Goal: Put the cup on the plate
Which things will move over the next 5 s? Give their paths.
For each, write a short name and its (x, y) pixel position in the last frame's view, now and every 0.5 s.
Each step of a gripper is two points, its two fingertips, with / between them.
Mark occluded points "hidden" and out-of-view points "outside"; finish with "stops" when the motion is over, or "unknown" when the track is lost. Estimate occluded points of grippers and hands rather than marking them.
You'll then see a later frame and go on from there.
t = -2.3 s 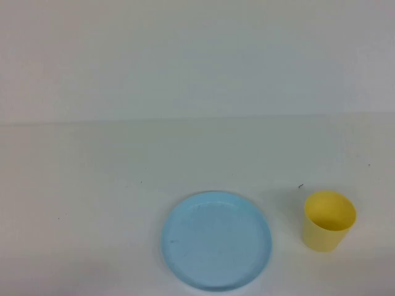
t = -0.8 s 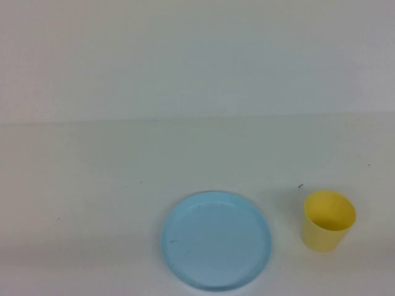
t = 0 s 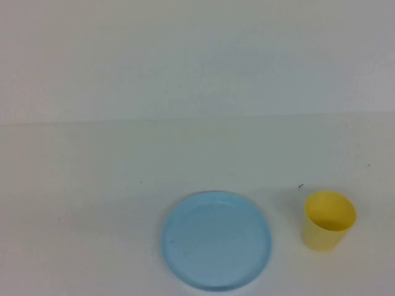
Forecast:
light blue plate: (216, 241) (216, 241) (216, 241) (216, 241) (217, 241) (217, 247) (211, 253) (215, 225) (227, 220) (235, 232) (236, 233)
left gripper: outside outside outside (186, 200)/(173, 218) (191, 213)/(174, 230) (195, 226)/(173, 241) (191, 222)/(166, 232) (193, 188)/(168, 198) (205, 178)/(181, 190) (184, 167)/(162, 190) (109, 116)/(92, 166)

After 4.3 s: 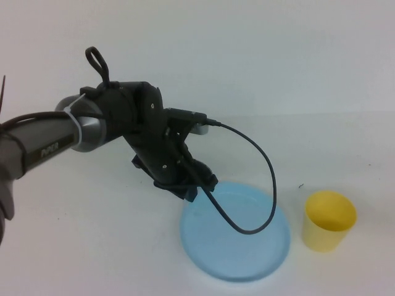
yellow cup: (328, 221) (328, 221) (328, 221) (328, 221) (331, 207) (340, 157) (261, 170) (231, 208) (235, 213) stops
left gripper: (214, 187)/(191, 200) (139, 137)/(120, 175) (64, 86)/(49, 151) (14, 178)/(12, 272) (31, 192)/(34, 283) (35, 192)/(39, 287) (14, 193)/(15, 293) (16, 195)/(12, 295) (20, 193)/(19, 295) outside outside
right gripper: outside outside (341, 165)/(347, 191) (329, 192)/(346, 216) (324, 180)/(343, 197) (337, 139)/(357, 153) (255, 155)/(277, 164) (218, 192)/(247, 199) (222, 203)/(252, 212) (260, 181)/(281, 200) (307, 152)/(314, 184)

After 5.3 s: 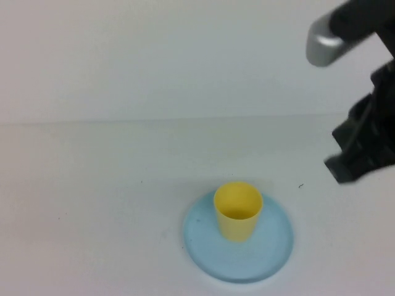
right gripper: (335, 134)/(335, 175) (362, 237)/(369, 250) (367, 254)/(375, 265) outside outside outside outside outside outside outside outside

